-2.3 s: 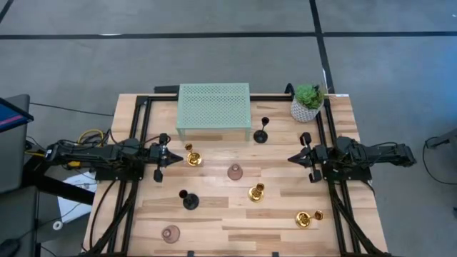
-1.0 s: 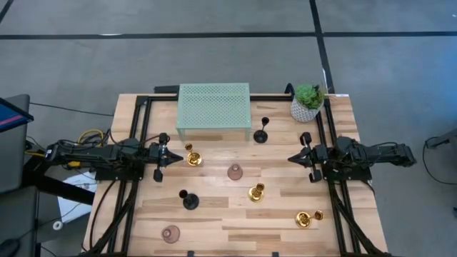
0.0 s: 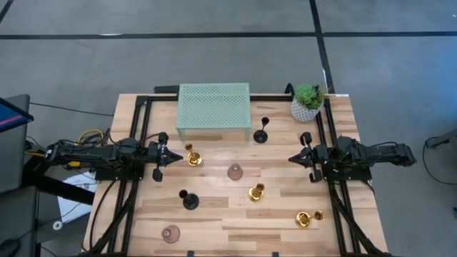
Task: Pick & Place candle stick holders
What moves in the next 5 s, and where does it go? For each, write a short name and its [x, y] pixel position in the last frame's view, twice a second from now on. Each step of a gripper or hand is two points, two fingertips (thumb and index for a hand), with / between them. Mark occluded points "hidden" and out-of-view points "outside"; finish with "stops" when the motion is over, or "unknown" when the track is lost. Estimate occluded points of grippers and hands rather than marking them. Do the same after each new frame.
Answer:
gold candlestick holder: [193, 156] [193, 156] [193, 156] [193, 156] [193, 156] [193, 156] [193, 156] [193, 155] [196, 155] [196, 142] [189, 110]
robot's left gripper: [183, 158]/[183, 159] [184, 154]/[184, 154] [186, 155]/[186, 155] [188, 152]/[188, 152] [189, 153]/[191, 159] [191, 149]/[194, 157] [194, 152]/[195, 156] [194, 153]/[195, 154] [198, 153]/[198, 153] [201, 147]/[201, 147] [187, 105]/[187, 105]
robot's right gripper: [288, 160]/[288, 160] [288, 154]/[288, 154] [289, 150]/[289, 150] [289, 148]/[289, 148] stops

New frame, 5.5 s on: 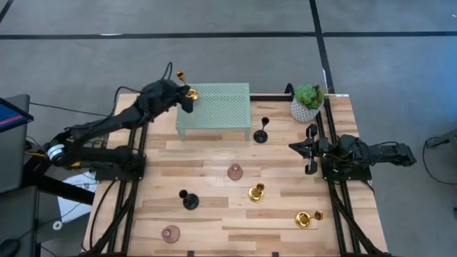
robot's left gripper: [189, 87]/[189, 87] [188, 86]/[188, 87] [188, 85]/[189, 86] [190, 85]/[193, 87] [187, 84]/[193, 88] [185, 101]/[189, 107] [187, 136]/[187, 139] [183, 156]/[183, 156] [179, 161]/[179, 161] [182, 161]/[182, 162] [184, 162]/[184, 162]
robot's right gripper: [289, 145]/[289, 145] [289, 145]/[289, 145] [289, 145]/[289, 145] [289, 145]/[289, 145] [289, 145]/[289, 145] [289, 145]/[289, 145] [289, 146]/[289, 146] [288, 147]/[288, 147] [282, 146]/[282, 146] [273, 145]/[273, 145] [264, 140]/[264, 140]

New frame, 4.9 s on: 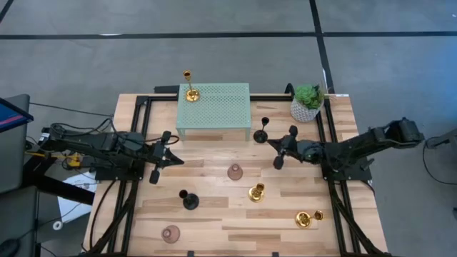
black candlestick holder: [261, 131] [261, 131] [261, 131] [262, 131] [262, 129] [261, 123] [248, 112] [223, 97] [212, 88] stops
robot's right gripper: [266, 140]/[266, 140] [261, 137]/[264, 133] [259, 131]/[264, 125] [260, 127]/[260, 127] [260, 126]/[260, 126] [266, 124]/[266, 124] [247, 109]/[247, 109] [220, 88]/[220, 88] [209, 84]/[209, 84] [212, 81]/[212, 81] [211, 81]/[211, 81]

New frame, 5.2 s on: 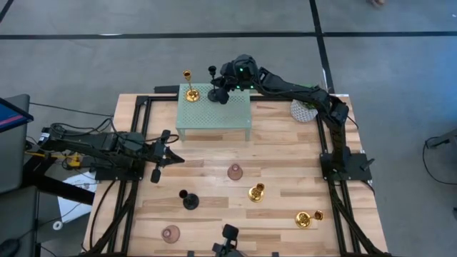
passerby's hand: outside outside outside outside [383, 46]/[377, 47] [385, 113]/[380, 113] [401, 168]/[394, 167] outside outside outside outside
robot's right gripper: [212, 81]/[212, 81] [210, 82]/[212, 80] [214, 86]/[215, 83] [223, 87]/[224, 84] [234, 101]/[234, 101] [237, 123]/[237, 123] [239, 135]/[239, 135] [241, 142]/[241, 142] [243, 142]/[243, 142] [250, 152]/[250, 152] [270, 164]/[270, 164]

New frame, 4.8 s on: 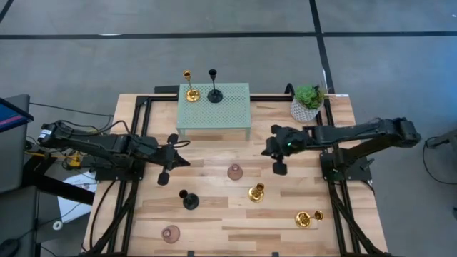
gold candlestick holder: [256, 193] [256, 193] [256, 193] [256, 193] [252, 193] [251, 193] [251, 193] [251, 193] [252, 187] [242, 162] [228, 159]
robot's left gripper: [190, 164]/[190, 164] [190, 164]/[190, 164] [190, 163]/[190, 164] [190, 163]/[190, 164] [190, 163]/[190, 164] [190, 163]/[190, 164] [190, 163]/[190, 164] [190, 163]/[190, 164] [190, 163]/[190, 164] [203, 162]/[202, 166] [217, 158]/[216, 170]
robot's right gripper: [262, 154]/[262, 154] [274, 181]/[274, 181] [265, 186]/[265, 186] [263, 195]/[262, 185] [255, 199]/[254, 189] [251, 194]/[251, 188] [249, 195]/[249, 189] [248, 193]/[248, 190] [249, 184]/[249, 184] [239, 160]/[239, 160] [224, 158]/[224, 158]

